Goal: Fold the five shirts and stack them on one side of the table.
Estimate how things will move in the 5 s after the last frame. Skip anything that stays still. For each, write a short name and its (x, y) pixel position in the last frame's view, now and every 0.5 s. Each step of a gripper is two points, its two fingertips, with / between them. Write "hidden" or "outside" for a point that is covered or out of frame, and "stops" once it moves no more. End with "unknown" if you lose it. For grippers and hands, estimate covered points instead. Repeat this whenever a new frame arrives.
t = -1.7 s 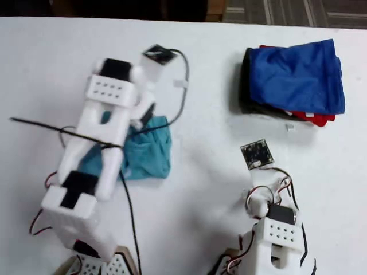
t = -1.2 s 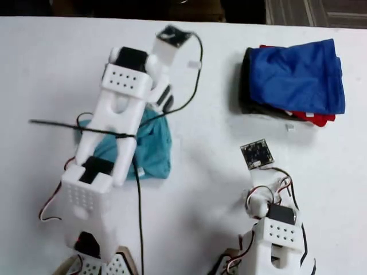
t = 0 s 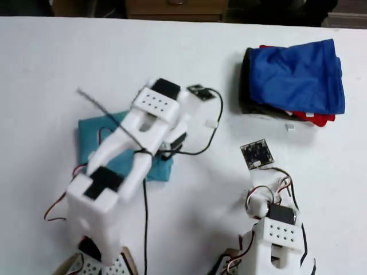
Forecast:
teal shirt: (124, 147) (124, 147) (124, 147) (124, 147) (124, 147) (124, 147) (125, 147) (125, 148) (126, 149) (130, 146) (139, 142)
left gripper: (161, 156)/(165, 159) (133, 166)/(138, 168) (106, 176)/(112, 178) (90, 182)/(96, 183) (81, 176)/(87, 177) (70, 168)/(77, 169) (59, 166)/(65, 166) (47, 167)/(53, 166) (38, 167)/(44, 167) stops
right gripper: (250, 198)/(256, 196) (218, 169)/(227, 165) (186, 139)/(198, 133) (153, 123)/(166, 115) (149, 120)/(162, 114) (154, 117)/(166, 112) (153, 124)/(164, 119) (147, 137)/(160, 131) (143, 148)/(156, 141) (153, 143)/(161, 138) (164, 134)/(173, 130)

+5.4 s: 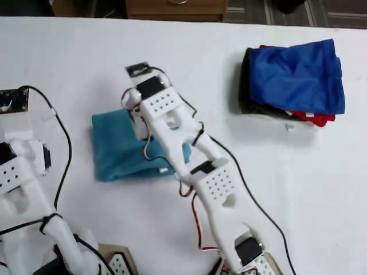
teal shirt: (140, 142) (140, 143) (137, 146) (139, 144) (186, 97) (244, 72) (282, 69) (294, 71) (297, 74) (298, 75) (299, 77)
right gripper: (146, 135)/(164, 127) (154, 144)/(170, 137) (149, 151)/(162, 143) (156, 145)/(163, 141) (191, 108)/(198, 105) (248, 88)/(255, 87) (290, 86)/(297, 87) (311, 85)/(317, 87) (321, 79)/(327, 81) (321, 76)/(331, 78) (320, 73)/(334, 77)

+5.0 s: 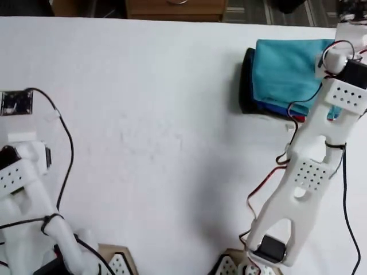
left gripper: (39, 167)/(45, 166) (29, 166)/(34, 166) (67, 184)/(73, 184) (84, 193)/(89, 194) (86, 198)/(92, 198) (88, 201)/(94, 201) stops
right gripper: (320, 73)/(334, 77) (319, 64)/(338, 70) (276, 129)/(292, 133) (255, 166)/(268, 168) (251, 185)/(261, 186) (247, 199)/(254, 200) stops

